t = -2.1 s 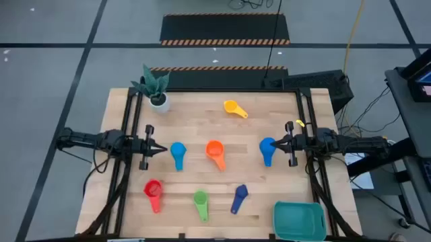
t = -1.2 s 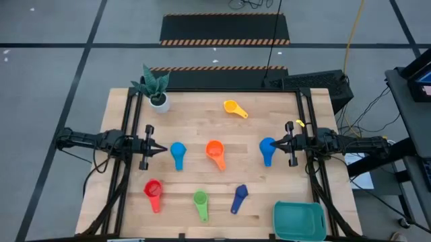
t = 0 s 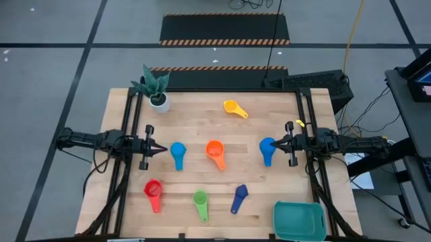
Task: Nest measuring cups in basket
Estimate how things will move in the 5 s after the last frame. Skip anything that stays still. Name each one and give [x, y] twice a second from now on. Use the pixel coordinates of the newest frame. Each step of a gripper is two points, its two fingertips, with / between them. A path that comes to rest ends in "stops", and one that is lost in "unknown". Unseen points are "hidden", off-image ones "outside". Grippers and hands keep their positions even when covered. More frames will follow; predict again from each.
robot's left gripper: [168, 150]/[167, 151] [168, 150]/[167, 151] [168, 150]/[167, 151] [168, 150]/[167, 151] [168, 150]/[167, 151] [168, 150]/[167, 151] [168, 150]/[167, 151] [165, 146]/[165, 147] [166, 145]/[166, 146] [172, 153]/[172, 154] [179, 158]/[178, 159]
robot's right gripper: [269, 146]/[269, 146] [269, 146]/[269, 146] [269, 146]/[269, 146] [269, 146]/[269, 146] [269, 146]/[269, 146] [269, 146]/[269, 146] [269, 146]/[269, 146] [269, 146]/[269, 146] [269, 146]/[269, 146] [268, 144]/[268, 144] [264, 154]/[264, 154]

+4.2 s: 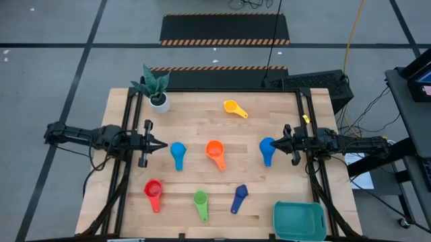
large blue measuring cup: [268, 150] [268, 150] [268, 150] [268, 150] [268, 150] [268, 150] [267, 147] [264, 147] [252, 151] [237, 149] [236, 146]
robot's left gripper: [169, 146]/[169, 147] [175, 158]/[175, 158] [179, 157]/[179, 158] [180, 156]/[180, 157] [182, 152]/[182, 152] [183, 143]/[183, 144] [184, 139]/[184, 140] [184, 139]/[184, 140] [184, 139]/[184, 140] [185, 142]/[185, 144] [197, 148]/[197, 154]
robot's right gripper: [269, 146]/[269, 146] [266, 147]/[266, 147] [261, 156]/[261, 156] [262, 168]/[262, 168] [271, 170]/[272, 166] [269, 168]/[270, 161] [267, 163]/[268, 158] [265, 161]/[265, 160] [254, 162]/[254, 162] [245, 159]/[245, 159] [245, 157]/[245, 157]

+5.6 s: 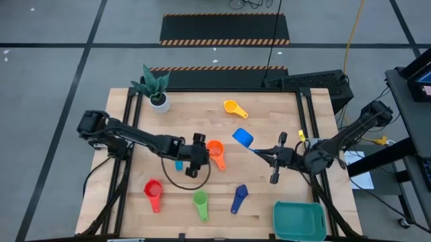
large blue measuring cup: [244, 140] [252, 132] [256, 126] [258, 124] [257, 124] [254, 128] [248, 131] [246, 131] [246, 131] [246, 132] [237, 136]
orange measuring cup: [215, 153] [215, 153] [215, 146] [216, 142] [217, 141] [215, 144] [214, 143] [213, 143] [216, 144] [220, 147] [224, 148]
robot's left gripper: [209, 150]/[207, 161] [212, 152]/[210, 159] [211, 152]/[211, 153] [218, 146]/[218, 147] [215, 147]/[215, 148] [214, 144]/[215, 150] [208, 129]/[210, 136] [204, 118]/[206, 125] [210, 126]/[209, 132] [206, 132]/[206, 139] [210, 127]/[211, 134]
robot's right gripper: [255, 151]/[255, 151] [264, 144]/[264, 144] [270, 139]/[270, 139] [271, 138]/[271, 138] [270, 139]/[270, 139] [267, 141]/[267, 141] [259, 144]/[259, 144] [258, 144]/[258, 144] [258, 144]/[258, 144] [258, 144]/[258, 144] [249, 147]/[249, 147]

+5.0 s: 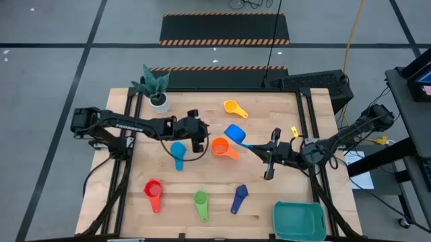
large blue measuring cup: [237, 136] [242, 138] [244, 141] [245, 145] [246, 147] [244, 149] [247, 145] [249, 141] [246, 139] stops
robot's left gripper: [210, 127]/[211, 134] [221, 124]/[222, 132] [218, 128]/[219, 135] [214, 130]/[215, 137] [212, 138]/[212, 145] [210, 141]/[210, 149] [220, 142]/[219, 149] [231, 150]/[229, 155] [237, 144]/[235, 148] [236, 140]/[234, 145] [236, 144]/[235, 145]
robot's right gripper: [249, 147]/[249, 147] [258, 151]/[258, 151] [263, 155]/[263, 155] [263, 156]/[263, 156] [266, 159]/[266, 159] [262, 160]/[262, 160] [261, 158]/[261, 158] [270, 141]/[270, 141] [262, 142]/[262, 142] stops

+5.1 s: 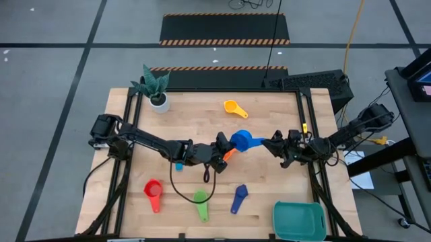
large blue measuring cup: [245, 141] [239, 143] [232, 145] [229, 145] [226, 145] [226, 148] stops
robot's left gripper: [236, 144]/[236, 145] [235, 144]/[235, 145] [225, 155]/[224, 155] [220, 157]/[220, 157] [219, 155]/[219, 155] [218, 157]/[217, 159] [217, 154]/[216, 156] [216, 156]/[215, 158] [215, 168]/[214, 170] [216, 173]/[215, 176] [210, 170]/[209, 172]
robot's right gripper: [261, 142]/[261, 142] [262, 144]/[261, 139] [268, 135]/[270, 125] [273, 130]/[275, 120] [273, 130]/[275, 119] [273, 130]/[275, 120] [273, 130]/[275, 120] [265, 134]/[270, 123] [256, 145]/[260, 134] [254, 154]/[257, 141] [243, 152]/[245, 139]

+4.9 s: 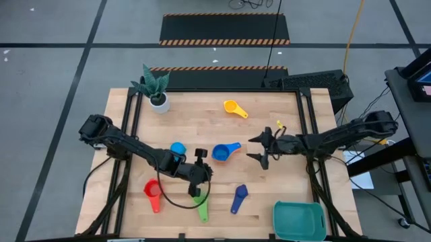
robot's left gripper: [212, 172]/[212, 174] [196, 165]/[196, 167] [193, 166]/[193, 168] [194, 166]/[193, 168] [194, 164]/[194, 166] [196, 165]/[196, 167] [206, 186]/[206, 189] [200, 205]/[199, 207] [171, 214]/[170, 216] [150, 204]/[149, 206] [150, 190]/[145, 199]
robot's right gripper: [246, 153]/[248, 140] [233, 153]/[233, 140] [232, 156]/[232, 142] [234, 153]/[233, 144] [233, 154]/[233, 147] [236, 158]/[238, 147] [250, 163]/[254, 153] [251, 183]/[255, 172] [250, 196]/[252, 184] [249, 199]/[251, 185] [247, 198]/[247, 184]

